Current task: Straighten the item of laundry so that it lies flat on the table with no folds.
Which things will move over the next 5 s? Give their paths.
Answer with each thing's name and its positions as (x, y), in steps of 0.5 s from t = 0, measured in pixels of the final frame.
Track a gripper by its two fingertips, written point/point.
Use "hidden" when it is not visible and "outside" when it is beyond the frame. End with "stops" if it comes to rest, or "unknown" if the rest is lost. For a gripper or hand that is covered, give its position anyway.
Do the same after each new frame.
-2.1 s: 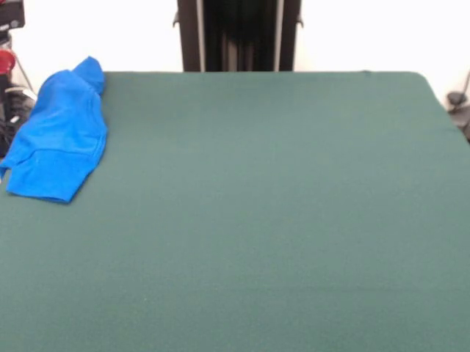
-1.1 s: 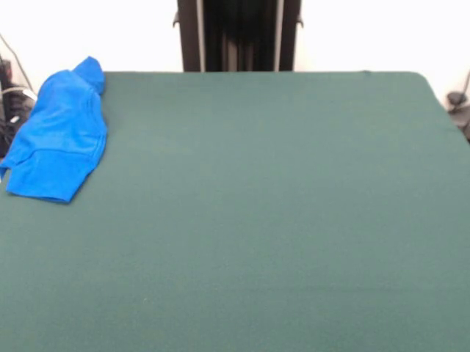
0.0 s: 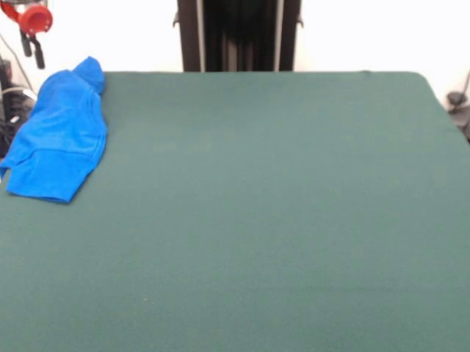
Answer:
robot gripper: (29, 56)/(41, 67) (53, 79)/(68, 89) (78, 93)/(96, 99) (91, 95)/(112, 104) (93, 95)/(113, 104) (78, 88)/(97, 98) (79, 94)/(98, 106) (93, 108)/(103, 115) (97, 110)/(104, 115) (99, 102)/(105, 107) (111, 88)/(116, 92)

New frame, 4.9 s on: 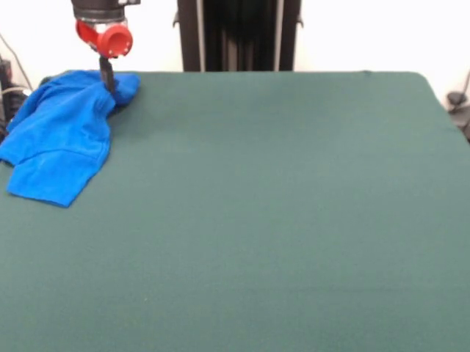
blue t-shirt: (65, 133) (76, 132) (89, 133) (96, 133) (98, 134) (105, 137) (113, 142) (121, 147) (139, 153) (162, 159) (170, 163)
robot gripper: (107, 88)/(112, 92) (130, 88)/(134, 92) (166, 118)/(171, 122) (186, 136)/(191, 140) (188, 139)/(193, 143) (199, 146)/(203, 151) (210, 152)/(214, 156) (216, 154)/(221, 159) (234, 162)/(238, 166) (257, 174)/(262, 179) (265, 181)/(270, 186)

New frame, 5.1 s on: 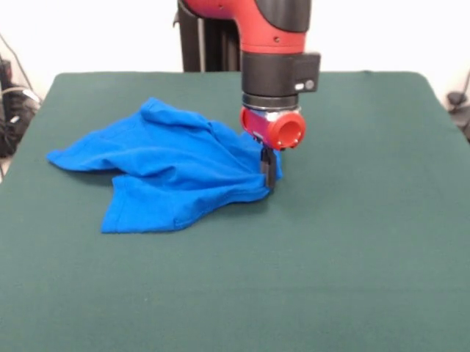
robot gripper: (266, 182)/(270, 187) (266, 180)/(283, 197) (261, 180)/(278, 197) (276, 156)/(293, 170) (303, 120)/(319, 132) (296, 103)/(311, 117) (279, 106)/(289, 123) (269, 118)/(274, 135) (258, 133)/(259, 146) (260, 137)/(258, 147) (260, 142)/(259, 147)

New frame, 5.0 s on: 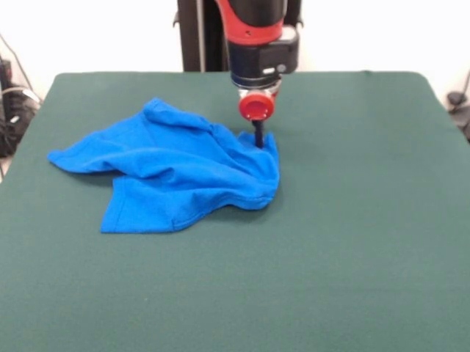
blue t-shirt: (173, 166) (174, 166) (178, 165) (188, 163) (195, 161) (195, 161) (200, 161) (220, 158) (257, 145) (268, 142) (268, 141)
robot gripper: (260, 142)/(259, 147) (264, 142)/(261, 145) (289, 142)/(284, 146) (312, 136)/(308, 140) (320, 133)/(316, 137) (321, 133)/(317, 137) (325, 132)/(321, 136) (341, 124)/(336, 128) (367, 106)/(362, 112) (375, 94)/(368, 108) (364, 88)/(360, 103)

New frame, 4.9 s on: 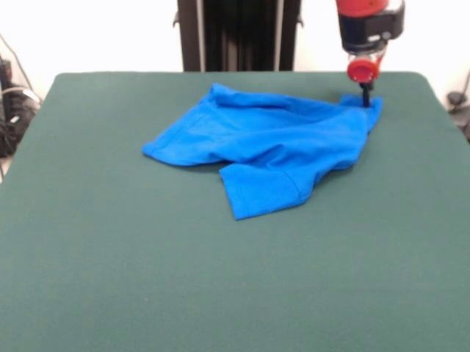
robot gripper: (370, 92)/(366, 106) (329, 59)/(321, 76) (264, 18)/(252, 32) (215, 7)/(199, 19) (181, 10)/(164, 22) (148, 11)/(125, 21) (110, 0)/(87, 2) outside (108, 0)/(86, 6) (107, 7)/(86, 16) (100, 45)/(80, 58)

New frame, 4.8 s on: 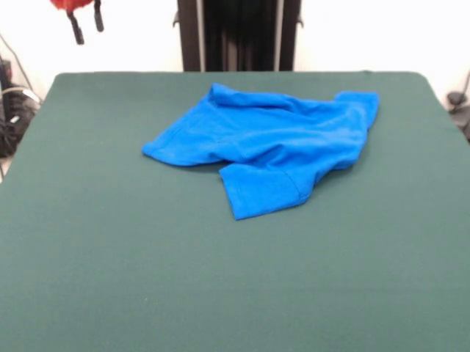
robot gripper: (101, 30)/(81, 43) (100, 77)/(80, 90) (115, 91)/(96, 104) (107, 82)/(84, 96) (85, 54)/(58, 66) (101, 55)/(73, 67) (123, 60)/(97, 73) (139, 65)/(114, 79) (154, 74)/(131, 89) (190, 89)/(171, 105) (216, 94)/(201, 112)

